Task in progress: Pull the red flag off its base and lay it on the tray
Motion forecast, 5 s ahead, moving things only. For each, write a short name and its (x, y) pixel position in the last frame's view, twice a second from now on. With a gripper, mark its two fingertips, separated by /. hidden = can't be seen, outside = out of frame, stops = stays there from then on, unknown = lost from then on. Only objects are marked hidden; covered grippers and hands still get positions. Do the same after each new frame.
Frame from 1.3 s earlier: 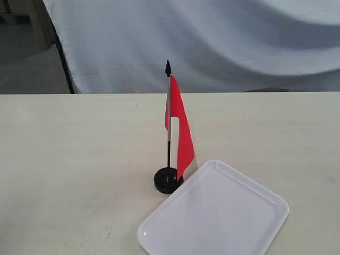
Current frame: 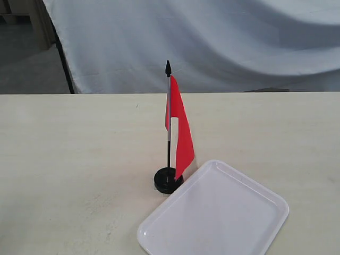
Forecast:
red flag on pole: (177, 125) (177, 125) (177, 125) (177, 125) (176, 125) (175, 125) (174, 124) (185, 115) (195, 106) (204, 171) (201, 187)
robot's right gripper: outside outside (299, 129)/(299, 129) (195, 169)/(195, 169) (167, 160)/(207, 148) (149, 149)/(196, 135) (143, 134)/(187, 126) (167, 125)/(169, 124) (218, 98)/(219, 96) (239, 154)/(239, 152) (235, 189)/(234, 186)

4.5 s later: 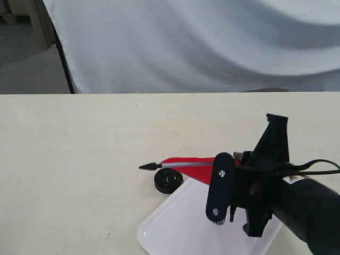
red flag on pole: (204, 171) (201, 187) (198, 203) (198, 206) stops
robot's right gripper: (239, 154)/(239, 152) (235, 189)/(234, 186) (237, 214)/(230, 172) (244, 152)/(244, 151) (184, 157)/(184, 157) (183, 183)/(183, 183) outside outside outside outside outside

